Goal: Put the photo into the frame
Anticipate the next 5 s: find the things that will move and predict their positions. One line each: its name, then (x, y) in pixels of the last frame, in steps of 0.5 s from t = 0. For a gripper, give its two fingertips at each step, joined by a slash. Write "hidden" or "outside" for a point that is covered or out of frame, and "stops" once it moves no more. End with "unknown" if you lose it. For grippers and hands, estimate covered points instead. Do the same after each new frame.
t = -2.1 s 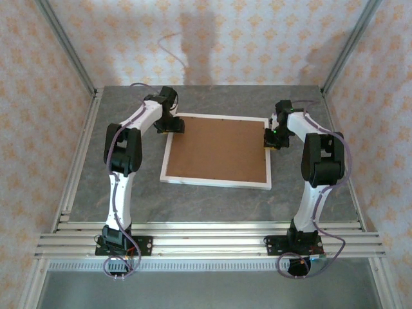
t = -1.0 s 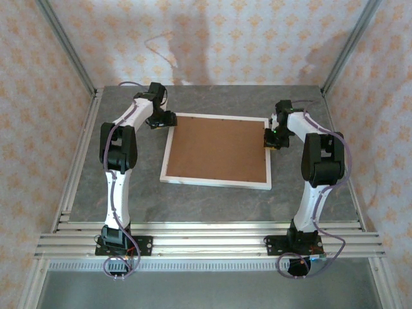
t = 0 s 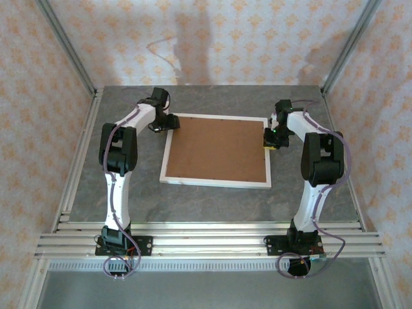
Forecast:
robot's left gripper: (165, 131)/(177, 129) (162, 131)/(175, 128) (155, 129)/(169, 126) (157, 131)/(171, 129) (160, 131)/(174, 130) (163, 131)/(177, 130) (162, 133)/(178, 132) (145, 168)/(161, 164) (147, 169)/(163, 165) (146, 167)/(162, 164) (152, 169)/(167, 166)

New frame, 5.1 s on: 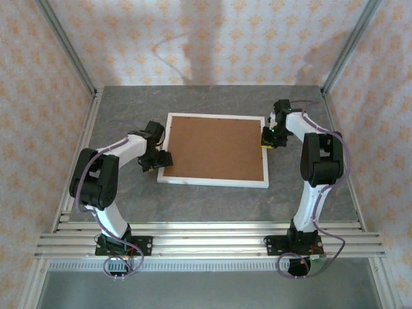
white picture frame with photo: (214, 149) (214, 149) (214, 148) (214, 148) (216, 145) (220, 143) stops
robot's left gripper: (154, 170)/(169, 166) (155, 167)/(172, 164) (146, 165)/(162, 161) (149, 170)/(165, 166) (155, 169)/(170, 165) (154, 155)/(172, 145) (157, 154)/(172, 142) (149, 162)/(160, 146) (152, 163)/(162, 147) (157, 168)/(168, 153) (159, 167)/(170, 153)
robot's right gripper: (263, 146)/(265, 147) (264, 145)/(265, 146) (263, 145)/(265, 145) (263, 145)/(264, 145) (264, 141)/(266, 142) (265, 128)/(274, 130) (205, 163)/(225, 154) (189, 185)/(200, 166) (190, 174)/(191, 170) (188, 171)/(188, 171) (185, 168)/(185, 168)

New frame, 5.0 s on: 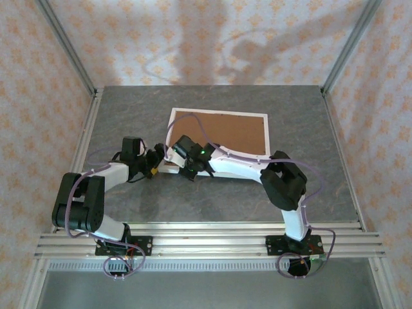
white picture frame with photo: (218, 142) (219, 142) (221, 139) (221, 137) (222, 133) (222, 129) (222, 127) (221, 126) (226, 125) (239, 131) (232, 120)
robot's left gripper: (159, 167)/(170, 153) (164, 169)/(170, 157) (165, 162)/(168, 155) (165, 159)/(168, 152) (164, 158)/(167, 151) (163, 153)/(169, 136) (153, 139)/(160, 124) (151, 128)/(157, 113) (148, 121)/(155, 106) (148, 134)/(153, 117) (148, 139)/(153, 122)
robot's right gripper: (185, 168)/(185, 168) (179, 165)/(179, 165) (183, 171)/(190, 159) (197, 174)/(206, 157) (206, 164)/(211, 151) (210, 157)/(211, 153) (207, 138)/(208, 133) (207, 124)/(209, 119) (209, 122)/(211, 117) (223, 122)/(226, 117) (219, 95)/(223, 92)

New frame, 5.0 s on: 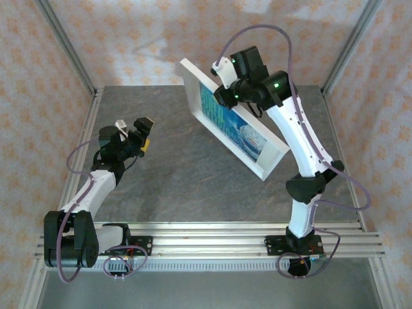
white picture frame with photo: (232, 120) (252, 120) (254, 123) (225, 142) (225, 142) (225, 142) (222, 140) (220, 138) (220, 138) (218, 138) (215, 137)
robot's left gripper: (148, 139)/(153, 122) (154, 142)/(159, 125) (168, 141)/(175, 125) (177, 156)/(187, 141) (173, 163)/(186, 149) (185, 171)/(201, 160) (197, 178)/(214, 168) (202, 174)/(219, 165) (177, 157)/(194, 147) (169, 159)/(185, 149) (157, 151)/(173, 140)
robot's right gripper: (218, 95)/(222, 92) (249, 81)/(253, 80) (277, 86)/(280, 87) (263, 119)/(263, 119) (264, 119)/(269, 121) (254, 138)/(264, 141) (246, 125)/(256, 127) (252, 117)/(263, 123) (247, 162)/(258, 169) (241, 171)/(248, 176) (257, 161)/(258, 161)

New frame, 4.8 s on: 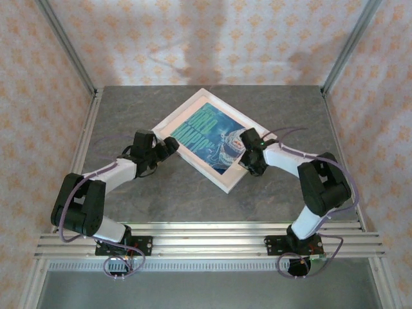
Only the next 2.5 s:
robot's left gripper: (161, 157)/(176, 145) (151, 146)/(167, 134) (148, 149)/(165, 138) (141, 148)/(159, 136) (114, 147)/(135, 136) (112, 151)/(134, 144)
robot's right gripper: (249, 167)/(250, 167) (263, 154)/(263, 154) (264, 146)/(264, 146) (258, 141)/(267, 141) (272, 141)/(290, 144) (285, 143)/(307, 150)

